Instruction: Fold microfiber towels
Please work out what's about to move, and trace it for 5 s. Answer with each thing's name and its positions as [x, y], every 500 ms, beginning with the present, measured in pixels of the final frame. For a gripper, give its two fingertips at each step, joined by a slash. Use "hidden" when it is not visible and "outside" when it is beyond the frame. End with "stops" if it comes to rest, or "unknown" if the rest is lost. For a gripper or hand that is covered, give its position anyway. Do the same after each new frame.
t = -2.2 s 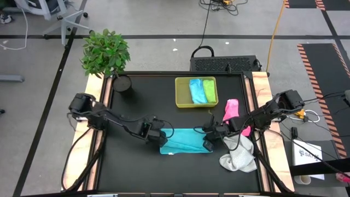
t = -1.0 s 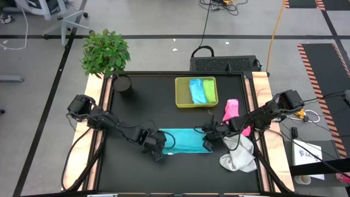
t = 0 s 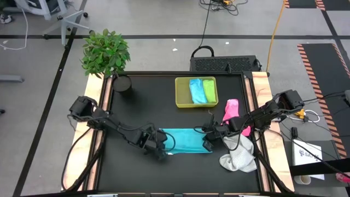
left gripper: [160, 159]/[165, 155] [156, 165]/[162, 160] [157, 160]/[163, 155] [158, 148]/[165, 143] [158, 141]/[166, 136] [159, 138]/[165, 134] [159, 138]/[165, 134] [159, 138]/[164, 134] [159, 138]/[164, 135] stops
right gripper: [206, 146]/[209, 149] [206, 146]/[209, 149] [207, 146]/[213, 149] [210, 139]/[217, 143] [211, 133]/[218, 137] [211, 133]/[218, 137] [212, 133]/[218, 137] [211, 133]/[218, 137] [211, 133]/[217, 137] [210, 133]/[216, 136] [209, 132]/[214, 136]

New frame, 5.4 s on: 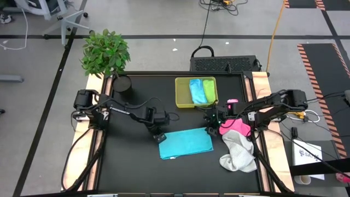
turquoise microfiber towel: [186, 143] [186, 143] [186, 143] [184, 140] [182, 135] [182, 133] [183, 134] [183, 137] [184, 139] stops
left gripper: [160, 142]/[164, 138] [160, 143]/[164, 139] [160, 143]/[164, 140] [160, 141]/[163, 138] [159, 136]/[161, 134] [158, 137]/[161, 135] [157, 139]/[160, 137] [156, 145]/[159, 142] [156, 149]/[159, 147] [158, 151]/[161, 148] [161, 151]/[165, 148]
right gripper: [208, 132]/[213, 135] [208, 132]/[213, 135] [209, 132]/[212, 135] [208, 131]/[212, 133] [207, 129]/[211, 131] [210, 129]/[213, 131] [212, 133]/[215, 135] [213, 139]/[216, 141] [214, 144]/[218, 147] [215, 147]/[219, 150] [215, 147]/[219, 150]

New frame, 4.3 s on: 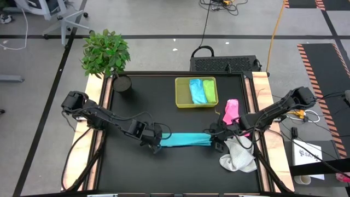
left gripper: [156, 150]/[159, 148] [161, 151]/[166, 147] stops
right gripper: [215, 147]/[219, 150] [215, 147]/[219, 150] [215, 147]/[219, 150] [215, 147]/[220, 150] [215, 148]/[220, 150] [214, 148]/[218, 151] [209, 148]/[214, 151] [205, 149]/[209, 152] [205, 149]/[210, 152] [211, 147]/[216, 151] [210, 144]/[216, 148]

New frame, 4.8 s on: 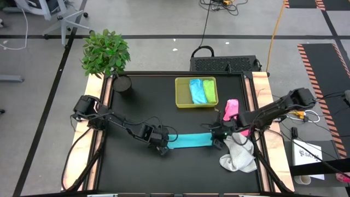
right gripper: [213, 145]/[219, 148] [205, 143]/[211, 146] [192, 144]/[198, 147] [191, 146]/[197, 148] [198, 146]/[204, 149] [193, 149]/[199, 152] [188, 151]/[194, 154] [186, 153]/[192, 156] [188, 155]/[195, 158] [191, 156]/[198, 158] [197, 152]/[204, 154]

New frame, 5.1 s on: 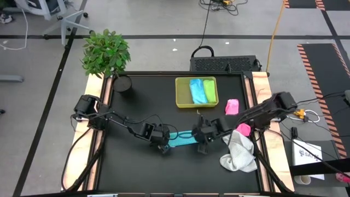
right gripper: [199, 150]/[206, 153] [192, 149]/[198, 152] [196, 148]/[203, 151] [200, 147]/[207, 150] [203, 145]/[209, 148] [205, 145]/[211, 149] [201, 142]/[207, 145] [198, 138]/[203, 141] [189, 139]/[194, 143] stops

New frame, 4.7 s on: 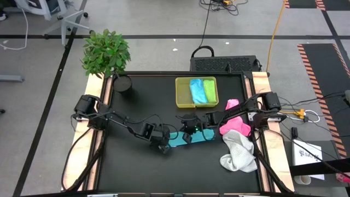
left gripper: [165, 151]/[168, 148] [165, 151]/[168, 148] [165, 151]/[168, 148] [165, 151]/[168, 148] [165, 151]/[168, 148] [165, 149]/[168, 146] [165, 147]/[168, 143] [165, 145]/[168, 142] stops
right gripper: [184, 140]/[189, 143] [188, 140]/[194, 143] [191, 141]/[198, 144] [203, 138]/[211, 141] [203, 144]/[211, 147] [204, 145]/[211, 148] [205, 145]/[211, 149] [206, 146]/[211, 149] [206, 145]/[210, 148] [206, 141]/[210, 144] [207, 140]/[211, 143]

